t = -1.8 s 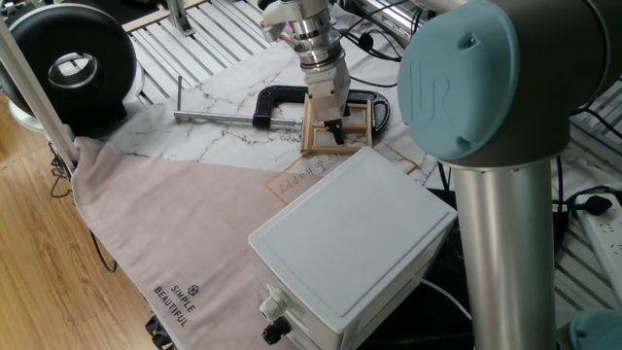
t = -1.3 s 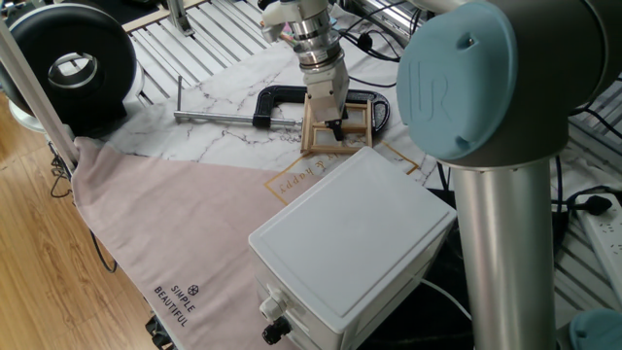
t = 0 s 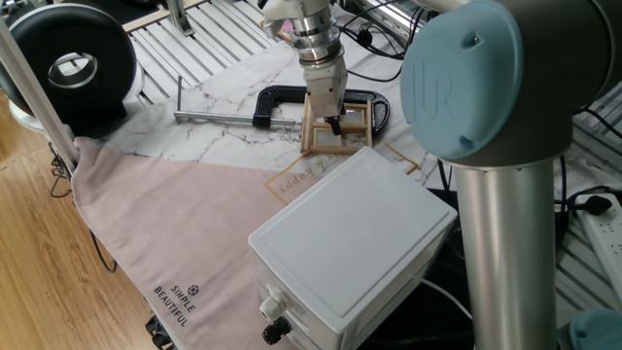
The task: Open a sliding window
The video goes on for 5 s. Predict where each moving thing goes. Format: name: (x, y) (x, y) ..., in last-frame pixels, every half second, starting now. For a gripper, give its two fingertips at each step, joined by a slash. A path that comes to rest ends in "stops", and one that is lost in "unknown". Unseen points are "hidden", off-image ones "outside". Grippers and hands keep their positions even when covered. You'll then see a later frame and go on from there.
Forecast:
gripper: (339, 130)/(343, 112) (340, 132)/(346, 110) (341, 132)/(347, 110) (340, 133)/(346, 112) (340, 134)/(346, 113) (340, 135)/(346, 114) (339, 135)/(345, 114) (337, 135)/(343, 114) (335, 136)/(340, 114) (332, 136)/(337, 115) (327, 135)/(332, 114)

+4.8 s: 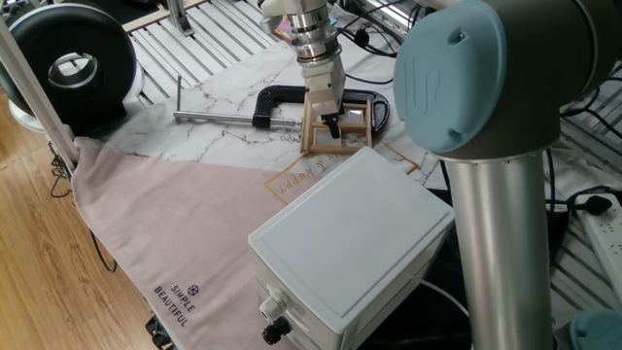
small wooden sliding window: (337, 125) (333, 124) (329, 124) (328, 124) (328, 124) (325, 124) stops
black C-clamp: (288, 108) (284, 107) (280, 107) (278, 107) (278, 107) (275, 107) stops
gripper: (330, 136)/(335, 115) (324, 135)/(329, 114) (321, 135)/(326, 114) (318, 135)/(324, 114) (313, 135)/(320, 114) (306, 134)/(312, 113) (298, 133)/(304, 112) (293, 133)/(300, 112) (306, 136)/(315, 117) (296, 111)/(298, 109) (285, 100)/(287, 99)

